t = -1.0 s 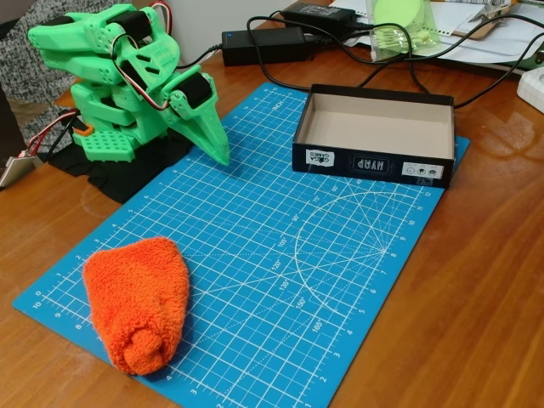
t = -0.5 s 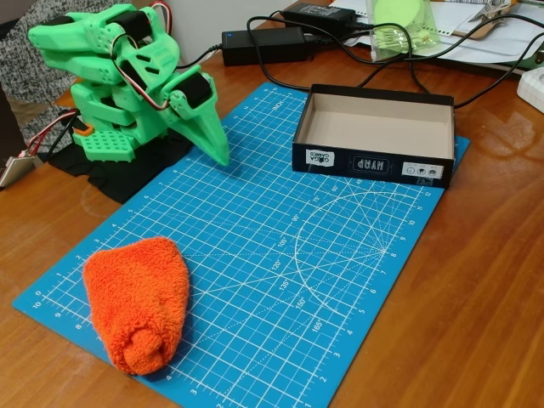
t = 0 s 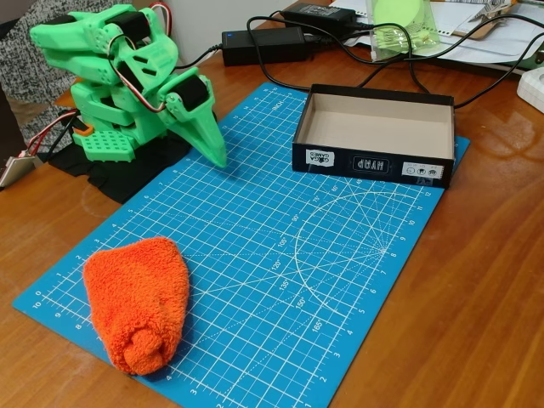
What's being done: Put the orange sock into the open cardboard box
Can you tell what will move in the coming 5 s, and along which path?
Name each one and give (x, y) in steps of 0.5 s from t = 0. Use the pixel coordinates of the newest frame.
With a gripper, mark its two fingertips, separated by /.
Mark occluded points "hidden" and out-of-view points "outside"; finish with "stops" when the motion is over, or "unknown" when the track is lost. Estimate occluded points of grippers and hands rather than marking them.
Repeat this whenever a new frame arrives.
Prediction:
orange sock: (137, 302) (137, 302) (137, 302) (137, 302) (139, 303) (152, 293) (287, 96) (354, 45) (375, 91) (380, 101) (385, 108)
gripper: (224, 166)/(224, 166) (228, 158)/(228, 158) (147, 216)/(191, 206) (40, 275)/(126, 268) (92, 327)/(166, 316) (145, 316)/(149, 316) (294, 115)/(296, 113) (363, 59)/(364, 57) (381, 111)/(383, 109) (379, 122)/(397, 106) (374, 125)/(424, 86)

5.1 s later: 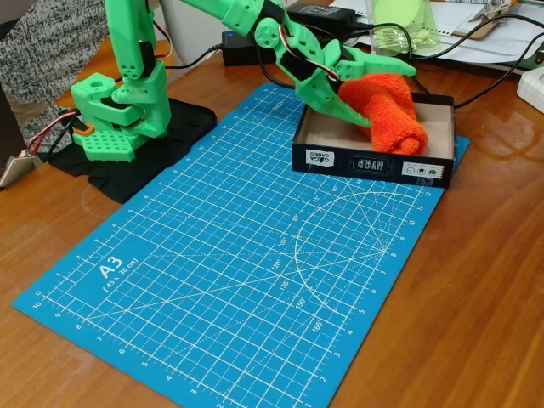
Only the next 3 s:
gripper: (372, 124)/(423, 85) (358, 107)/(412, 64) (292, 99)/(346, 65) (232, 127)/(270, 111) (225, 150)/(234, 146) (227, 154)/(229, 153) (223, 158)/(223, 158)

